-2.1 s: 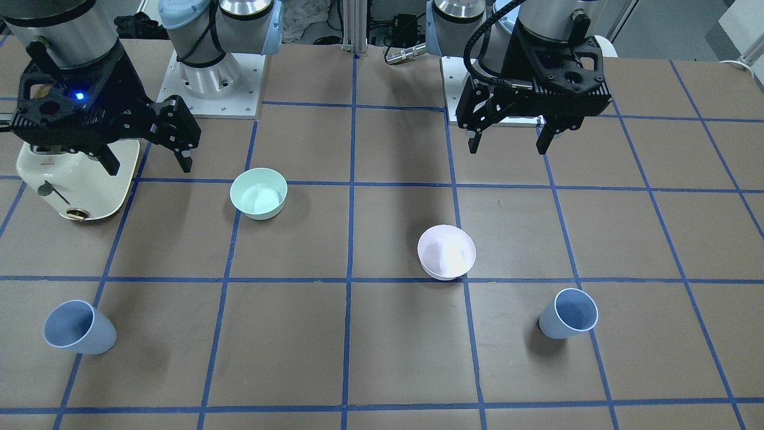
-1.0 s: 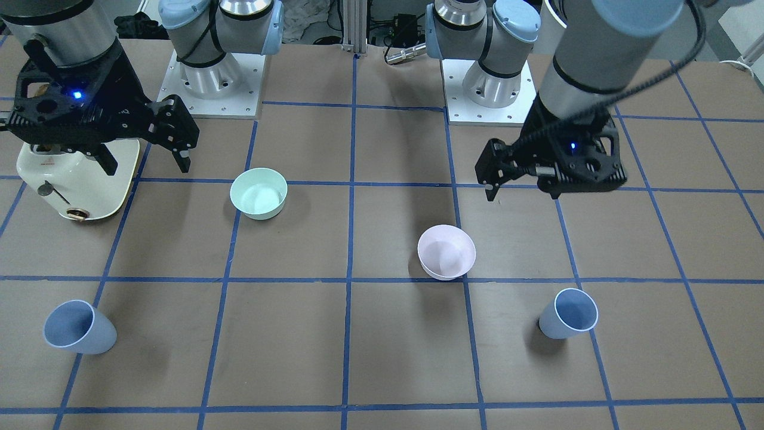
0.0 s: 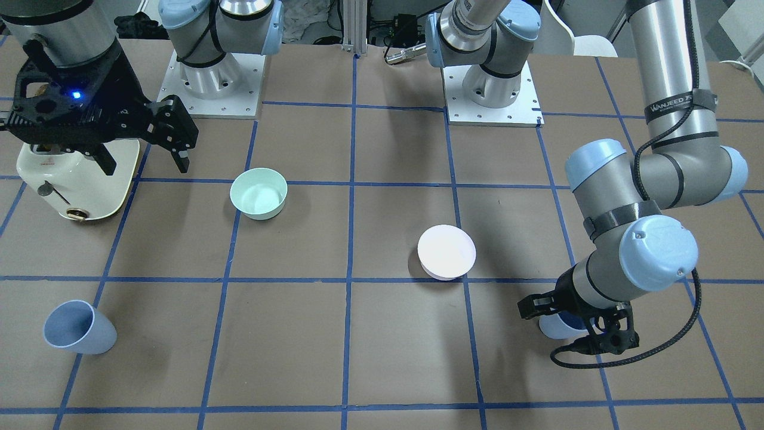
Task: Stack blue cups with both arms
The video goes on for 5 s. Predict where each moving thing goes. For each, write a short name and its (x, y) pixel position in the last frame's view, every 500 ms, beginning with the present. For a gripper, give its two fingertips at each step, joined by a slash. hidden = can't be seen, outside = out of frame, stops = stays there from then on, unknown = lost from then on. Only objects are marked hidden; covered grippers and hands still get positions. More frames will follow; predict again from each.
blue cup: (568, 314) (562, 312) (507, 311) (447, 309) (408, 305) (371, 301) (347, 298) stops
robot's left gripper: (569, 306)/(527, 313) (549, 308)/(540, 310) (525, 313)/(522, 314) (402, 292)/(399, 292) (344, 292)/(342, 293) (333, 296)/(331, 297) (349, 275)/(323, 281) (441, 230)/(384, 233) (503, 173)/(441, 175) (519, 165)/(460, 166) (523, 160)/(464, 160)
robot's right gripper: (186, 171)/(119, 174) (184, 171)/(117, 173) (185, 172)/(118, 175) (181, 174)/(114, 176) (178, 175)/(112, 176) (178, 174)/(111, 176) (178, 175)/(112, 177) (176, 175)/(109, 177) (121, 200)/(55, 199) (55, 302)/outside (44, 334)/outside

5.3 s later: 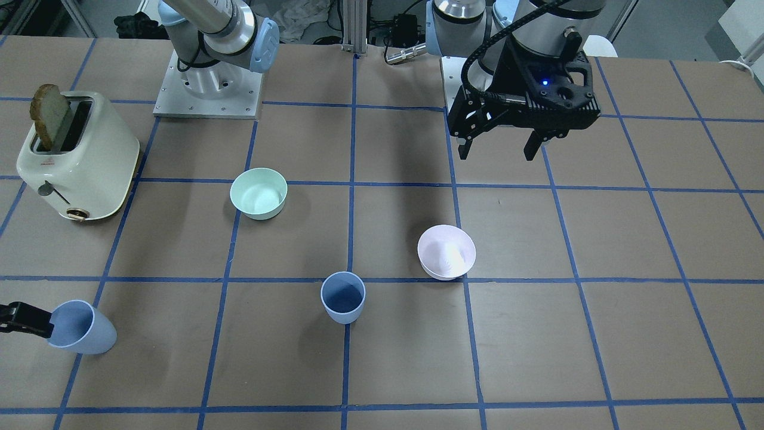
blue cup: (80, 327) (80, 327) (82, 328) (113, 322) (171, 310) (249, 292) (342, 269) (348, 271) (346, 276) (344, 281) (342, 286)
robot's right gripper: (54, 335)/outside (75, 327)/(25, 328) (71, 329)/(54, 329) (62, 329)/(60, 329) (155, 310)/(152, 310) (288, 279)/(285, 279) (329, 262)/(327, 262) (330, 266)/(327, 266) (325, 270)/(322, 270) (325, 275)/(321, 275) (318, 285)/(278, 285)

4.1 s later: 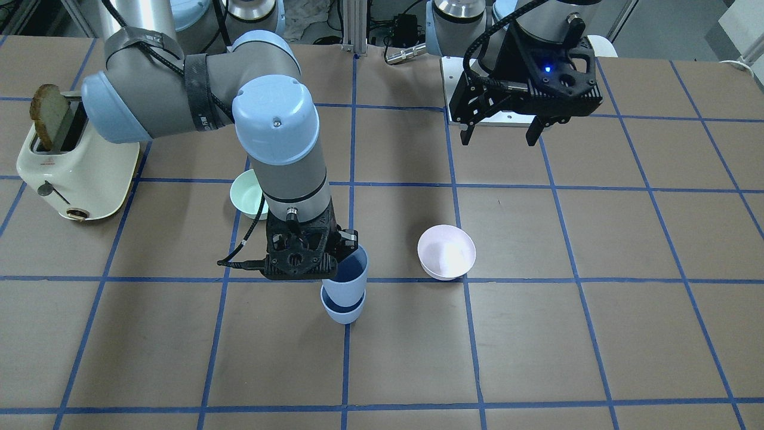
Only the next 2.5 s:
robot's right gripper: (325, 272)/(323, 272) (330, 276)/(315, 276) (298, 288)/(244, 285) (170, 245)/(99, 246) (161, 193)/(90, 196) (173, 197)/(103, 202)

